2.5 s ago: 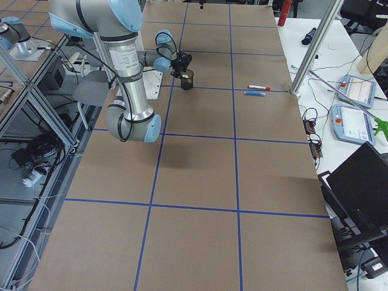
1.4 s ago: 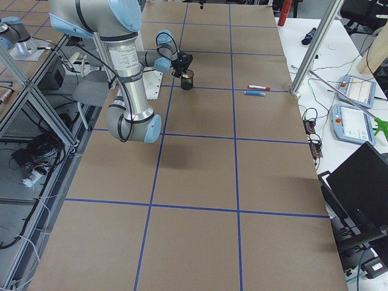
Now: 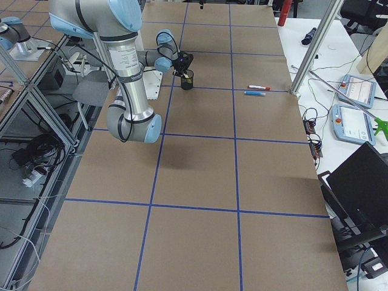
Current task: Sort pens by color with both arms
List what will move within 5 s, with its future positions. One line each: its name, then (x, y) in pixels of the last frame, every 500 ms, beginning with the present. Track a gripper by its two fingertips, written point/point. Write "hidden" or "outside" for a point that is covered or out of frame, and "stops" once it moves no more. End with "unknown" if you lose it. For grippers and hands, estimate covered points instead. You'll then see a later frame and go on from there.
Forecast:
green highlighter pen: (187, 78) (187, 76) (188, 71) (189, 65) (193, 60) (209, 63) (225, 66) (238, 68) (248, 69) (258, 70) (257, 71)
robot's right gripper: (186, 74)/(184, 77) (186, 73)/(184, 75) (186, 69)/(185, 72) (188, 64)/(187, 66) (191, 56)/(189, 59) (202, 56)/(201, 59) (220, 60)/(218, 62) (237, 64)/(236, 66) (250, 63)/(248, 65) (255, 66)/(253, 68) (256, 71)/(254, 73)

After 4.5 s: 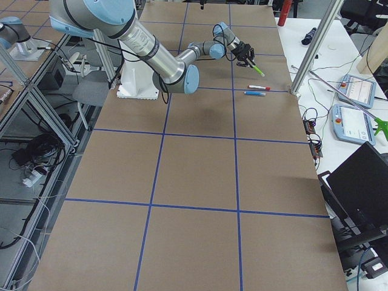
robot's left gripper: (205, 5)/(202, 10) (205, 5)/(202, 10) (205, 4)/(202, 10) (205, 4)/(202, 10) (211, 5)/(209, 10) (225, 5)/(223, 10) (229, 11)/(230, 15) (224, 25)/(226, 30) (210, 41)/(214, 48) (199, 53)/(201, 62) (197, 59)/(196, 68)
robot's right gripper: (255, 66)/(253, 68) (256, 71)/(254, 73) (251, 69)/(248, 72) (250, 62)/(243, 71) (255, 55)/(247, 67) (258, 58)/(253, 69) (258, 74)/(256, 87) (256, 94)/(258, 108) (251, 105)/(254, 120) stops

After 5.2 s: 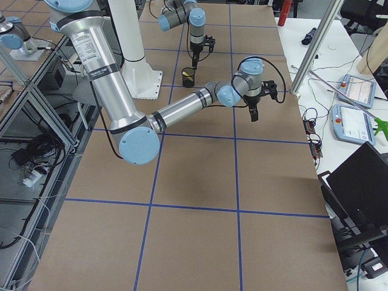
robot's left gripper: (198, 60)/(195, 70) (194, 63)/(191, 73) (190, 67)/(187, 75) (187, 68)/(184, 76) (187, 70)/(184, 78) (186, 72)/(183, 78) (185, 72)/(183, 78) (185, 73)/(183, 77) (185, 73)/(183, 76) (185, 73)/(183, 75) (184, 70)/(183, 72)

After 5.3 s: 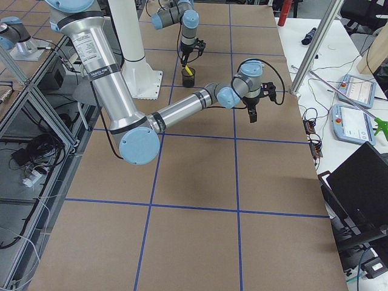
yellow highlighter pen: (188, 70) (192, 62) (196, 54) (207, 46) (226, 40) (243, 34) (252, 40) (261, 46) (265, 52) (261, 59) (260, 61)
robot's left gripper: (185, 66)/(184, 67) (187, 55)/(186, 57) (189, 46)/(188, 48) (201, 38)/(200, 39) (222, 31)/(222, 33) (237, 29)/(236, 31) (249, 32)/(248, 34) (259, 40)/(258, 41) (258, 50)/(258, 52) (254, 56)/(253, 58) (254, 54)/(252, 59)
robot's right gripper: (249, 108)/(252, 122) (249, 108)/(252, 122) (249, 108)/(253, 122) (249, 108)/(252, 122) (248, 116)/(252, 131) (248, 135)/(255, 150) (245, 148)/(254, 164) stops

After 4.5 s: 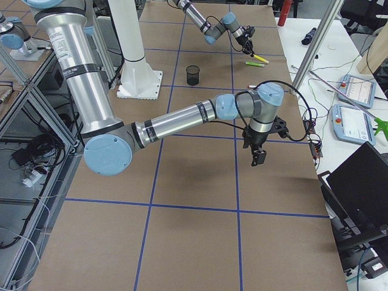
robot's left gripper: (254, 56)/(253, 58) (254, 54)/(252, 59) (255, 47)/(251, 54) (246, 31)/(244, 38) (232, 12)/(229, 20) outside/(219, 2) outside outside stops
robot's right gripper: (245, 149)/(253, 165) (246, 148)/(254, 165) (246, 147)/(253, 163) (246, 144)/(253, 160) (245, 145)/(251, 162) (238, 159)/(242, 179) (228, 168)/(229, 189) stops

